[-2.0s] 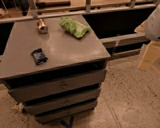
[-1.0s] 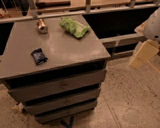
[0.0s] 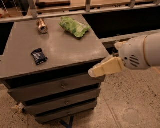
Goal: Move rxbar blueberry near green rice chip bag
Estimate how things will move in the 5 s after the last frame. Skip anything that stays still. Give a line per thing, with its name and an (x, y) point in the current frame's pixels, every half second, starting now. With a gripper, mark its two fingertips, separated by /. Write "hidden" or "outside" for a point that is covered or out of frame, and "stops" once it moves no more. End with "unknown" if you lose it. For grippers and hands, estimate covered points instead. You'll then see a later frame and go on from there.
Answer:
robot gripper with yellow fingers: (90, 73)/(116, 45) (80, 69)/(109, 45) (78, 69)/(109, 47) (68, 72)/(100, 50) (58, 74)/(90, 54) (48, 75)/(81, 56) (39, 71)/(73, 53) (36, 70)/(69, 52) (32, 69)/(65, 50) (28, 67)/(60, 49) (24, 66)/(56, 48)

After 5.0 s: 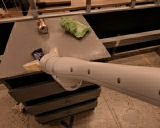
dark blue rxbar blueberry: (39, 57) (39, 57) (39, 57) (39, 57) (39, 56) (40, 54) (44, 51) (49, 47) (54, 44) (59, 41) (63, 39)
robot gripper with yellow fingers: (24, 66)/(56, 48) (24, 65)/(54, 48) (24, 64)/(52, 49) (25, 62)/(49, 49) (29, 58)/(46, 50) (34, 55)/(44, 49) (38, 52)/(49, 47) (44, 48)/(54, 43) (49, 46)/(59, 40) (54, 43)/(64, 38) (58, 41)/(68, 36)

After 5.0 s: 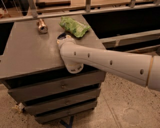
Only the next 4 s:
dark blue rxbar blueberry: (63, 39) (66, 38) (68, 37) (69, 38) (71, 41) stops
robot gripper with yellow fingers: (58, 41)/(68, 36) (60, 41)/(71, 35) (62, 39)/(72, 34) (61, 39)/(75, 33) (58, 41)/(80, 31) (60, 41)/(88, 29) (67, 38)/(99, 26) (80, 37)/(115, 23) (92, 34)/(128, 16)

